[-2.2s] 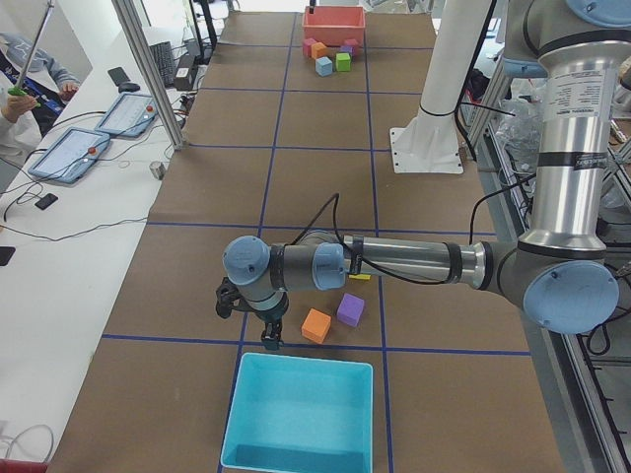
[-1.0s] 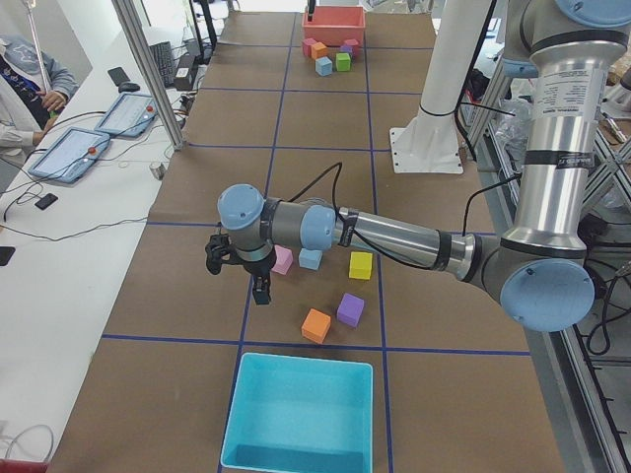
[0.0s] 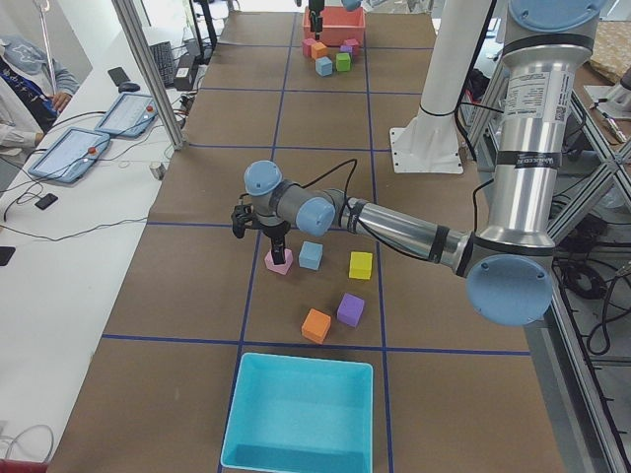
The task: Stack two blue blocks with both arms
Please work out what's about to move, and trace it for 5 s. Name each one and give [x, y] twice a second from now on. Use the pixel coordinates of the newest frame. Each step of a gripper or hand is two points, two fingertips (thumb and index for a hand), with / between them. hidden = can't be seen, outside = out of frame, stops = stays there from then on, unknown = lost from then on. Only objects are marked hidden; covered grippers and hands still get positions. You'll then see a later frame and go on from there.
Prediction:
grabber stick with green handle: [48, 59] [45, 56] [41, 53] [38, 50] [37, 49] [37, 49] [38, 50] [40, 52] [40, 57] [40, 63] [40, 63]
hand on the left: [38, 135]/[43, 138] [67, 120]/[75, 121] [96, 105]/[106, 104] [125, 90]/[137, 87] [128, 89]/[140, 86] [128, 89]/[140, 86] [115, 88]/[127, 85] [80, 86]/[93, 84] [60, 97]/[72, 97] [48, 114]/[57, 115] [44, 120]/[54, 120]
hand on the right: [56, 98]/[53, 105] outside outside outside outside outside outside [65, 82]/[61, 90] [57, 85]/[53, 92] [46, 89]/[41, 95] [41, 91]/[36, 97]
robot's right gripper: [317, 40]/[312, 33] [319, 48]/[315, 40] [319, 52]/[316, 44] [322, 59]/[316, 50] [324, 64]/[318, 55] [325, 64]/[319, 55] [326, 66]/[319, 58] [324, 70]/[318, 62] stops

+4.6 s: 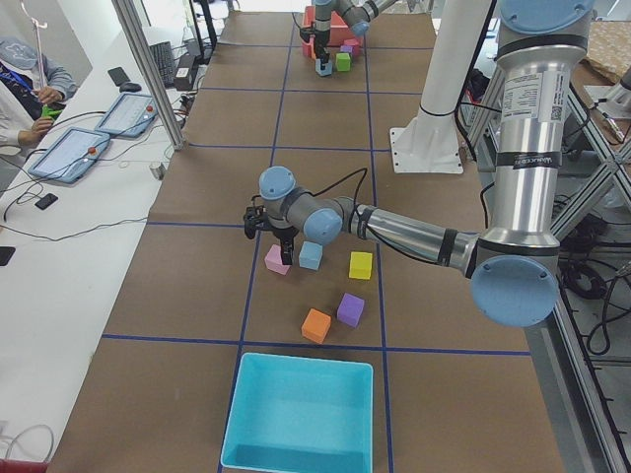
light blue block: [323, 66] [324, 67] [324, 75] [325, 83] [327, 91] [332, 100] [334, 110] [331, 120] [325, 129] [320, 133] [316, 136]
light blue block: [311, 255] [311, 255] [311, 255] [311, 255] [311, 255] [311, 255] [311, 255] [311, 253] [310, 249] [310, 242] [309, 234]
hand on the left: [44, 119]/[53, 120] [44, 121]/[54, 121] [44, 124]/[53, 123] [43, 126]/[52, 126] [42, 129]/[51, 128] stops
robot's left gripper: [289, 262]/[290, 235] [289, 260]/[290, 233] [290, 256]/[293, 231] [296, 254]/[301, 230] [298, 255]/[305, 232] [300, 261]/[308, 238] [303, 265]/[310, 243] [304, 261]/[308, 245] [304, 255]/[308, 242] [304, 250]/[307, 237] [304, 239]/[307, 226]
robot's right gripper: [323, 70]/[318, 65] [322, 68]/[318, 63] [317, 68]/[314, 63] [320, 88]/[318, 82] [323, 97]/[323, 91] [328, 106]/[329, 99] [329, 114]/[330, 108] [328, 122]/[329, 116] [320, 133]/[321, 126] [314, 136]/[315, 129] [308, 141]/[309, 135]

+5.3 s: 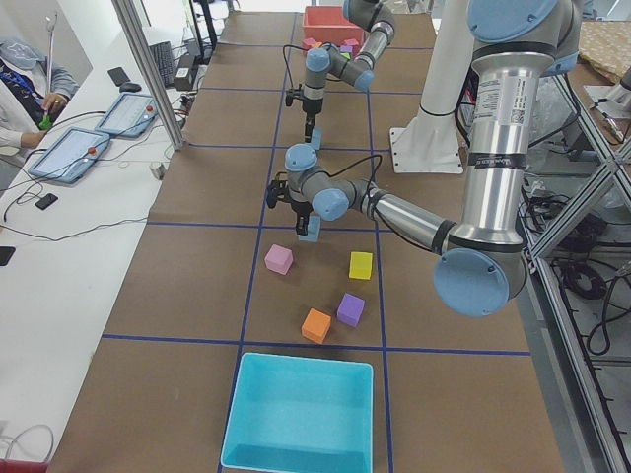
light blue block: [309, 229] [303, 201] [298, 173] [299, 156] [302, 144] [306, 134] [310, 130] stops
robot's left gripper: [303, 232]/[305, 219] [293, 205]/[295, 193] [291, 176]/[293, 164] [291, 158]/[293, 147] [293, 146]/[295, 136] [302, 138]/[304, 128] [308, 133]/[309, 124] [308, 132]/[309, 123] [307, 134]/[309, 124] [305, 135]/[307, 119] [297, 130]/[300, 114]
robot's right gripper: [308, 143]/[309, 134] [304, 139]/[307, 127] [297, 120]/[299, 110] [288, 102]/[288, 92] [286, 97]/[286, 87] [286, 95]/[286, 85] [286, 94]/[286, 84] [286, 94]/[286, 84] [286, 94]/[286, 84] [286, 94]/[286, 84] [289, 85]/[288, 76]

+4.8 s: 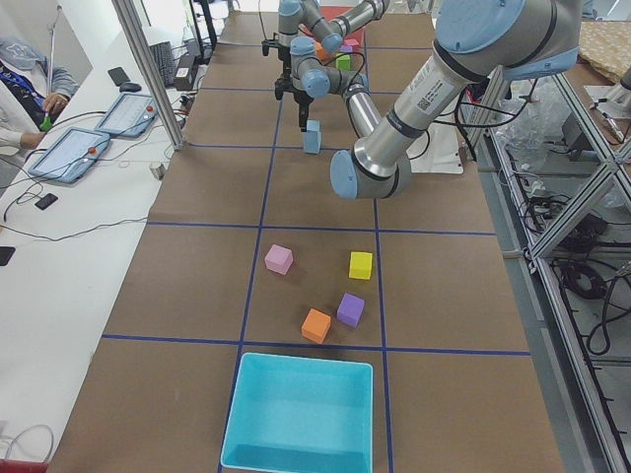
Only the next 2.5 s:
grabber stick with green handle: [51, 69] [38, 56] [36, 45] [41, 42] stops
hand on the left: [40, 133]/[47, 133] [41, 116]/[52, 118] [42, 104]/[53, 106] [45, 99]/[56, 99] [48, 100]/[59, 101] [50, 102]/[63, 104]
hand on the right: [48, 98]/[43, 105] [39, 79]/[32, 86] [36, 54]/[29, 57] [43, 31]/[36, 27] [44, 28]/[37, 23] [44, 27]/[37, 21]
robot's left gripper: [303, 132]/[305, 116] [284, 133]/[289, 116] [254, 158]/[266, 139] [227, 223]/[245, 199] [224, 302]/[241, 271] [238, 339]/[253, 304]
robot's right gripper: [287, 92]/[287, 83] [287, 71]/[286, 62] [278, 46]/[276, 37] [285, 21]/[286, 13] [306, 13]/[308, 6] [312, 12]/[315, 4]

